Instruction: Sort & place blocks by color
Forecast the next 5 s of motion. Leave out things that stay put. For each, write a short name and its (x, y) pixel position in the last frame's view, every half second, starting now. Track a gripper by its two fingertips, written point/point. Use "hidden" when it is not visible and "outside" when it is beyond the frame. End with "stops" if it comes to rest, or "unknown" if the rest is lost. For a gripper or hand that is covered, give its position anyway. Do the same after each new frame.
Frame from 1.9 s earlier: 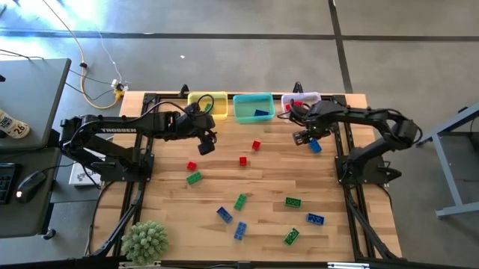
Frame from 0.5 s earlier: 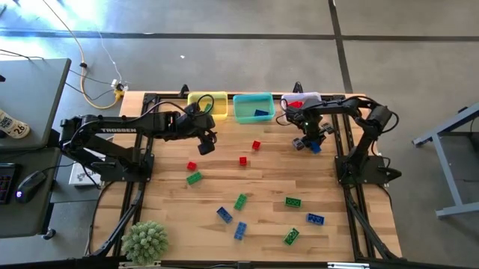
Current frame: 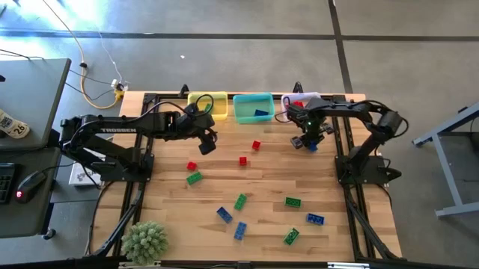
blue block: (311, 145) (286, 141) (260, 110) (264, 107) (265, 106) (256, 107) (242, 108) stops
robot's left gripper: (212, 122)/(217, 132) (211, 123)/(218, 132) (212, 124)/(218, 133) (212, 124)/(218, 133) (207, 134)/(213, 141) (198, 143)/(205, 150) (197, 155)/(202, 163) (189, 167)/(195, 175) (189, 170)/(195, 178) (186, 177)/(191, 185) (188, 177)/(191, 183)
robot's right gripper: (308, 148)/(313, 146) (282, 142)/(286, 141) (258, 110)/(261, 109) (263, 102)/(267, 100) (263, 110)/(266, 108) (260, 107)/(265, 105) (253, 97)/(260, 93) (251, 91)/(258, 85) stops

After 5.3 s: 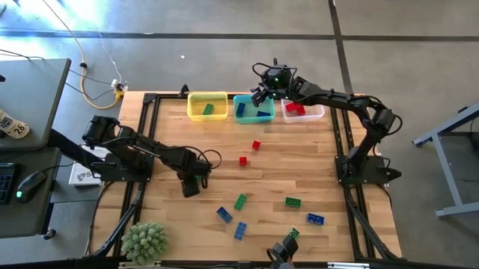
green block: (195, 178) hidden hidden (208, 117) (203, 103) (203, 103) hidden hidden hidden hidden hidden
robot's left gripper: (189, 177)/(191, 182) (195, 169)/(196, 174) (201, 145)/(203, 150) (205, 119)/(209, 122) (199, 104)/(203, 107) (198, 104)/(204, 108) (199, 104)/(206, 109) (202, 104)/(209, 108) (208, 107)/(214, 111) (211, 113)/(217, 117) (209, 116)/(215, 121)
robot's right gripper: (251, 90)/(258, 85) (251, 90)/(258, 85) (245, 100)/(251, 94) (238, 113)/(244, 108) (240, 130)/(247, 124) (248, 142)/(255, 136) (253, 141)/(260, 135) (254, 146)/(260, 138) (254, 148)/(258, 140) (254, 147)/(259, 139) (254, 147)/(257, 143)

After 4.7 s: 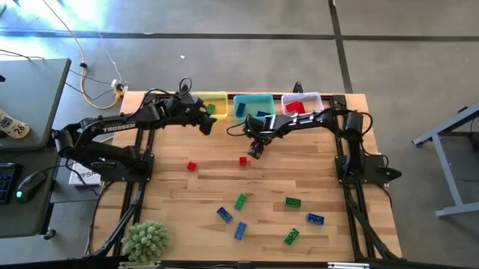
robot's left gripper: (211, 115)/(216, 120) (208, 117)/(214, 122) (203, 125)/(209, 131) (204, 134)/(208, 140) (199, 143)/(205, 148) (194, 152)/(200, 157) (193, 158)/(199, 163) (200, 156)/(203, 164) (204, 152)/(206, 160) (206, 150)/(207, 159) (208, 149)/(210, 158)
robot's right gripper: (254, 148)/(258, 141) (255, 147)/(258, 143) (260, 129)/(263, 126) (283, 109)/(287, 107) (296, 107)/(300, 105) (298, 110)/(304, 105) (296, 111)/(304, 106) (289, 117)/(298, 113) (280, 138)/(289, 134) (279, 171)/(286, 164) (287, 196)/(291, 186)

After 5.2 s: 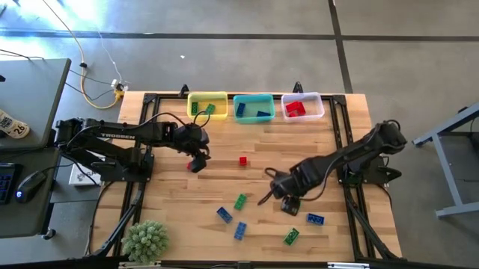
green block: hidden hidden hidden hidden hidden hidden hidden (237, 156) (236, 143) (239, 140) hidden
robot's left gripper: (208, 149)/(210, 158) (208, 150)/(211, 158) (208, 150)/(211, 158) (208, 150)/(211, 158) (208, 150)/(211, 158) (210, 149)/(212, 158) (219, 157)/(222, 162) (228, 147)/(228, 152) (227, 138)/(229, 140) (224, 137)/(229, 136) (231, 135)/(234, 133)
robot's right gripper: (289, 202)/(293, 191) (296, 207)/(300, 195) (295, 208)/(298, 196) (296, 204)/(298, 192) (296, 204)/(297, 198) (280, 202)/(282, 197) (251, 184)/(253, 179) (239, 161)/(240, 157) (239, 150)/(241, 145) (243, 142)/(243, 137) (244, 134)/(244, 129)

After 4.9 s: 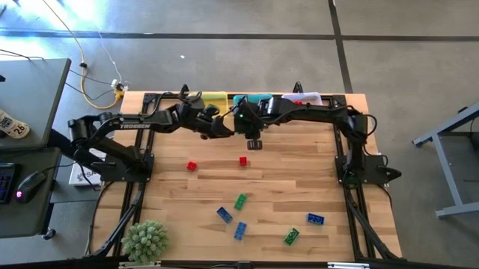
robot's left gripper: (230, 136)/(234, 134) (230, 135)/(235, 132) (231, 133)/(236, 131) (233, 132)/(235, 131) (233, 131)/(235, 131) (232, 127)/(234, 127) (230, 121)/(231, 122) (231, 109)/(233, 111) (240, 98)/(241, 101) (243, 100)/(245, 102) (213, 92)/(216, 94)
robot's right gripper: (245, 134)/(245, 129) (240, 135)/(239, 130) (237, 135)/(235, 130) (236, 133)/(235, 128) (236, 131)/(235, 125) (243, 125)/(244, 112) (244, 126)/(251, 115) (242, 125)/(252, 118) (248, 122)/(258, 114) stops

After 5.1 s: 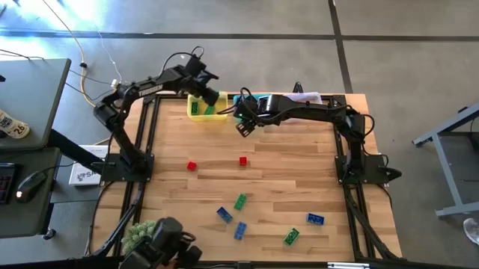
robot's left gripper: (210, 95)/(212, 97) (206, 103)/(210, 107) (206, 110)/(211, 114) (210, 111)/(214, 116) (206, 109)/(209, 113) (203, 109)/(207, 114) (204, 112)/(207, 117) stops
robot's right gripper: (249, 121)/(259, 113) (246, 127)/(257, 120) (241, 148)/(249, 140) (240, 161)/(243, 150) (242, 165)/(241, 154) (243, 167)/(242, 156) (243, 165)/(243, 161) (246, 158)/(247, 153) (258, 139)/(260, 134) (276, 120)/(279, 116) (294, 108)/(297, 104)

